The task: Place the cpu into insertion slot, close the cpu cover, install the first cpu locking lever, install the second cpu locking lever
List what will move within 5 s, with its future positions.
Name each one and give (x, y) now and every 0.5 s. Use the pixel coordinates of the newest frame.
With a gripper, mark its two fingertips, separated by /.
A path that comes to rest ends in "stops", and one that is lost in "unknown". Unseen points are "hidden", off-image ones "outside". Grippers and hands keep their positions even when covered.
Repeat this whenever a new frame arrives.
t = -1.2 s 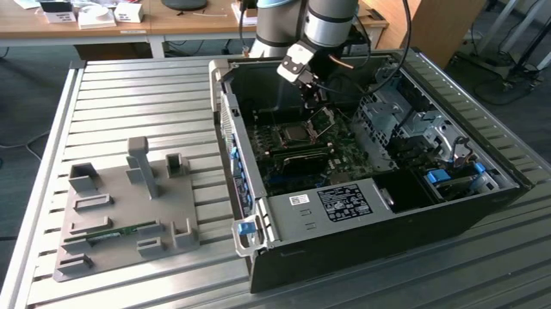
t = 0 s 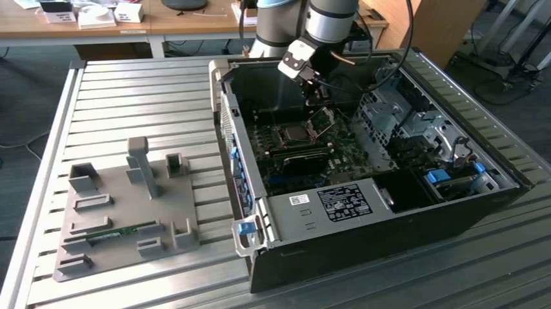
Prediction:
gripper: (309, 110)/(309, 110) (311, 110)/(311, 110) (313, 110)/(313, 109) (314, 110)/(314, 109) (316, 109)/(316, 109) (320, 109)/(320, 109) (325, 108)/(325, 108) (330, 108)/(330, 108) (334, 107)/(334, 107) (337, 107)/(337, 107) (340, 107)/(340, 106)

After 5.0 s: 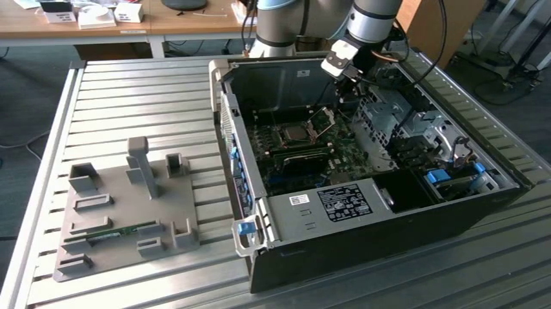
gripper: (340, 107)/(340, 106) (341, 107)/(340, 106) (341, 107)/(341, 107) (341, 109)/(341, 108) (341, 111)/(340, 111) (340, 111)/(340, 111) (339, 112)/(339, 111) (336, 112)/(336, 112) (331, 113)/(331, 113) (326, 114)/(326, 114) (320, 115)/(320, 115)

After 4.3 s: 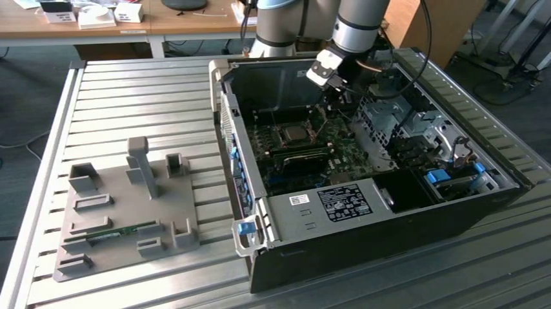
metal CPU socket cover: (317, 120) (313, 120) (300, 129) (296, 133) stops
gripper: (328, 114)/(328, 114) (322, 115)/(322, 114) (316, 115)/(316, 115) stops

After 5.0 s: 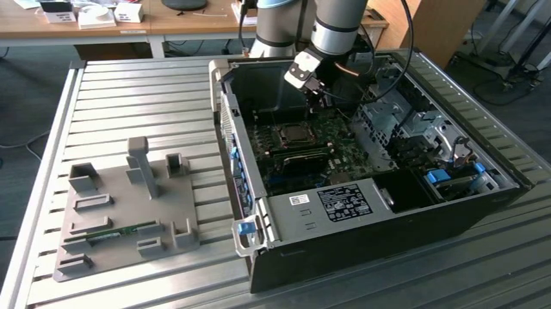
gripper: (312, 117)/(312, 117) (312, 117)/(312, 117) (311, 118)/(311, 117) (310, 118)/(310, 118) (307, 119)/(307, 119) (305, 120)/(304, 119) stops

